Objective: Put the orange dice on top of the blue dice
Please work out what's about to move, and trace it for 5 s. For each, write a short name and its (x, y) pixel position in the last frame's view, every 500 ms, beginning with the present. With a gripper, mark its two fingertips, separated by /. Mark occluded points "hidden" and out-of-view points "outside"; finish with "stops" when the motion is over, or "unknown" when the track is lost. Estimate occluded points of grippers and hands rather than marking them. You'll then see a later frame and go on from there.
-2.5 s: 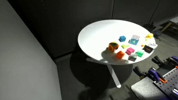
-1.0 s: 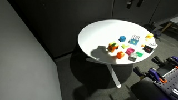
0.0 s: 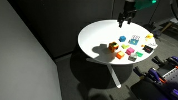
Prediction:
gripper: (129, 24)/(121, 27) (130, 28)/(121, 32) (130, 28)/(121, 32) (129, 30)/(121, 34) (126, 34)/(119, 38) (122, 37)/(115, 41) (120, 39)/(113, 43) (120, 40)/(113, 44) (119, 42)/(112, 45) (118, 43)/(112, 46) (118, 44)/(112, 48)

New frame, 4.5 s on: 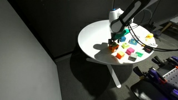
orange multicolored dice: (113, 47) (113, 47) (114, 46) (119, 43) (124, 40) (128, 38) (131, 38) (132, 39) (132, 38) (132, 37) (133, 35)
gripper: (118, 43)/(112, 46) (118, 44)/(112, 48) (117, 44)/(113, 46) (120, 41)/(117, 43) (125, 37)/(122, 39) (132, 36)/(128, 37) (135, 36)/(131, 37) (135, 37)/(131, 37) (135, 37)/(131, 37) (134, 35)/(130, 36) (137, 33)/(133, 33)

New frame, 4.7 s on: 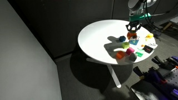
orange multicolored dice: (132, 36) (135, 34) (137, 33) (138, 34) (137, 34) stops
gripper: (135, 34)/(131, 34) (139, 32)/(134, 32) (140, 32)/(136, 31) (141, 32)/(137, 32) (140, 33)/(136, 32) (140, 33)/(136, 33) (139, 34)/(135, 34) (140, 34)/(135, 34) (142, 33)/(132, 33) (141, 32)/(132, 32) (142, 31)/(132, 30)

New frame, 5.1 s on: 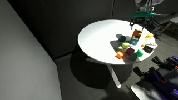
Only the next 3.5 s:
gripper: (142, 30)/(132, 30) (141, 27)/(131, 27) (141, 23)/(131, 24) (147, 19)/(136, 21) (152, 15)/(141, 18) (156, 11)/(145, 13) (159, 5)/(148, 7) outside/(148, 2)

